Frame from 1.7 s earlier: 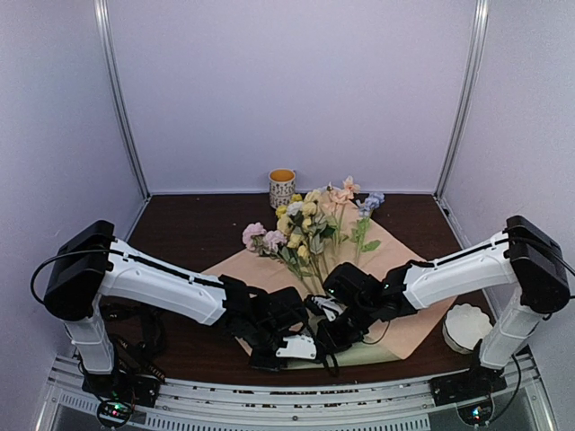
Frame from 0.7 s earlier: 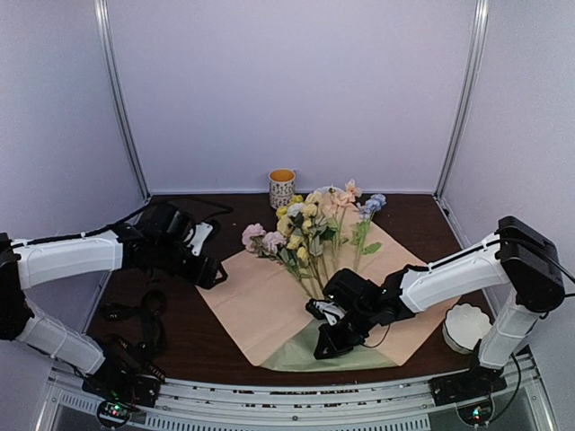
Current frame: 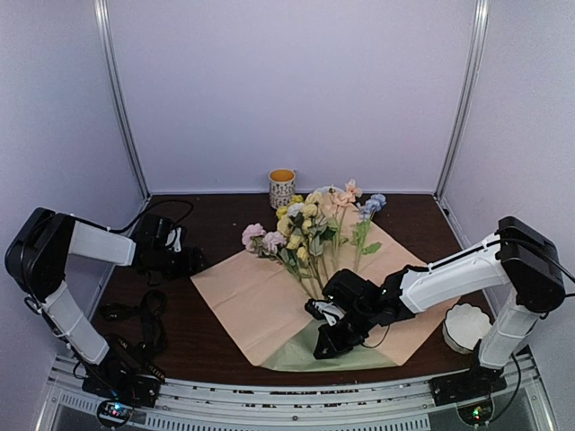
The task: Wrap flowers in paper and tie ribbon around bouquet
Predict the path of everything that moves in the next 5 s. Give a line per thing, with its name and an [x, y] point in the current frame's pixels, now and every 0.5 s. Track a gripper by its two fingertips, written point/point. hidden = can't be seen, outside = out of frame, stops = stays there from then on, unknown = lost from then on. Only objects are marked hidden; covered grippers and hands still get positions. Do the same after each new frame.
peach and green wrapping paper: [323, 293] [323, 293] [323, 293] [323, 293] [323, 293] [325, 293] [327, 293] [333, 290] [350, 288] [356, 287] [359, 287]
yellow flower bunch: [305, 238] [305, 238] [305, 238] [305, 238] [305, 238] [305, 238] [305, 238] [305, 238] [313, 237] stops
robot's left gripper: [191, 272]/[210, 265] [195, 281]/[209, 275] [200, 288]/[214, 284] [205, 290]/[221, 286] [188, 278]/[213, 277] [206, 279]/[222, 277] [217, 291]/[228, 289] [245, 267]/[245, 267] [294, 239]/[294, 239] [317, 239]/[317, 239] [317, 240]/[317, 240]
robot's right gripper: [317, 356]/[317, 356] [317, 356]/[317, 356] [317, 356]/[317, 356] [317, 356]/[317, 356] [317, 356]/[317, 356] [317, 355]/[317, 355] [317, 355]/[317, 355] [317, 357]/[317, 356] [315, 357]/[315, 357] [319, 357]/[319, 357] [344, 350]/[346, 349]

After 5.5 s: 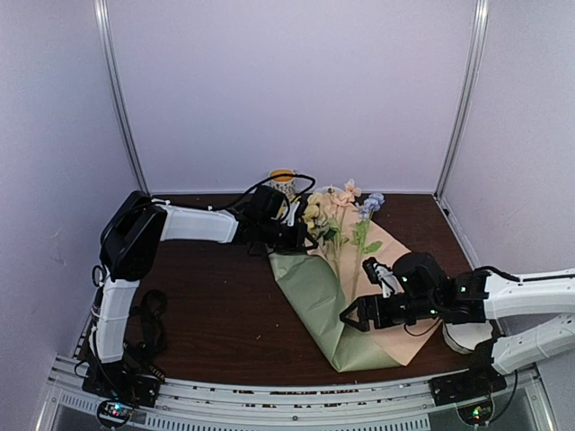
robot's left gripper: [316, 246]/[316, 246] [315, 247]/[315, 247] [307, 232]/[321, 234] [298, 206]/[314, 216] [288, 222]/[304, 230] [283, 230]/[297, 238] [271, 216]/[288, 226] [295, 254]/[304, 269] [271, 255]/[283, 266] [259, 248]/[272, 258] [272, 245]/[284, 259]
robot's right gripper: [341, 318]/[363, 315] [345, 314]/[345, 314] [360, 335]/[361, 335] [363, 333]/[363, 333] [364, 332]/[364, 332] [370, 334]/[371, 334] stops

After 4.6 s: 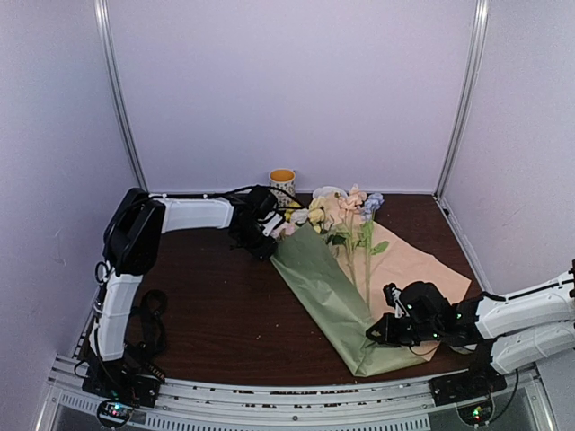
robot's left gripper: [257, 247]/[269, 256] [280, 248]/[292, 262] [285, 267]/[295, 282] stops
robot's right gripper: [368, 334]/[369, 334] [368, 333]/[368, 334] [369, 334]/[370, 334] [375, 323]/[384, 323] [322, 314]/[329, 311] [322, 337]/[325, 335] [333, 362]/[336, 360] [307, 309]/[309, 308] [323, 327]/[325, 325] [342, 360]/[344, 359] [358, 363]/[361, 361]

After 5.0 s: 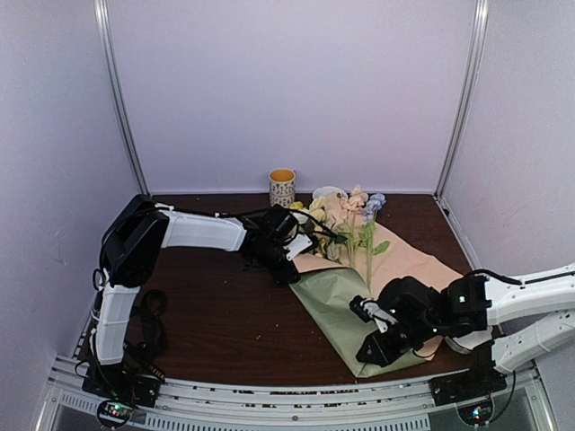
peach and green wrapping paper: [370, 291] [370, 291] [371, 291] [370, 290] [369, 289] [369, 289] [369, 289] [369, 289] [364, 286] [358, 281] [357, 281]
robot's left gripper: [287, 268]/[297, 282] [288, 268]/[297, 282] [286, 268]/[297, 283] [291, 243]/[304, 260] [284, 226]/[298, 241] [272, 229]/[288, 245] [305, 258]/[317, 277] [305, 259]/[317, 277] [306, 260]/[317, 279] [298, 256]/[309, 274] [288, 249]/[299, 267]
robot's right gripper: [358, 358]/[362, 356] [367, 327]/[385, 327] [380, 330]/[380, 330] [382, 337]/[383, 337] [382, 338]/[382, 338] [381, 337]/[381, 337] [381, 337]/[384, 337] [415, 261]/[438, 266] [446, 281]/[465, 289] [421, 280]/[438, 285] [413, 267]/[437, 274]

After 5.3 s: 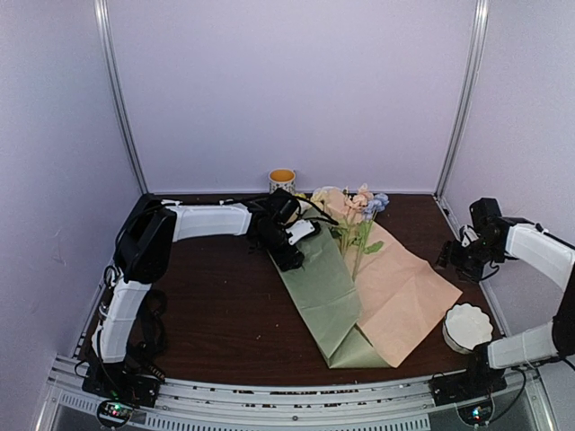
robot's right gripper: [434, 265]/[455, 276] [405, 317]/[424, 322] [339, 343]/[346, 341] [363, 362]/[364, 362] [376, 363]/[377, 362] [331, 363]/[332, 362] [347, 370]/[347, 370] [375, 378]/[376, 378] [384, 377]/[401, 376] [367, 371]/[389, 378] [384, 362]/[403, 382]

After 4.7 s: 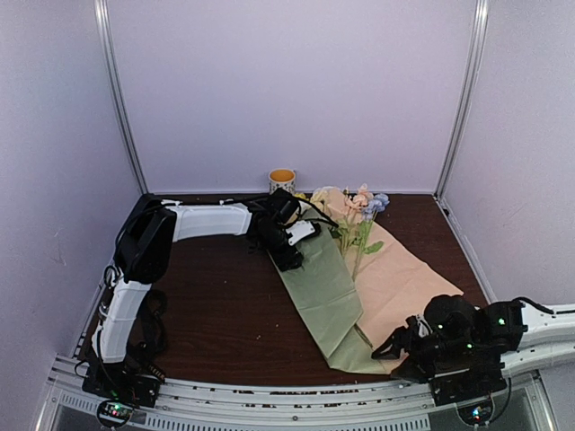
peach and green wrapping paper: [358, 284] [358, 284] [358, 284] [358, 284] [358, 284] [357, 283] [357, 283] [357, 283] [357, 282] [347, 280] [338, 277]
robot's right gripper: [373, 357]/[391, 375] [384, 365]/[404, 384] [380, 363]/[390, 372] [398, 332]/[419, 347] [394, 341]/[415, 355] [378, 325]/[397, 340] [383, 305]/[405, 314] [411, 277]/[436, 284] [432, 282]/[457, 296] [402, 268]/[422, 284] [362, 271]/[377, 288]

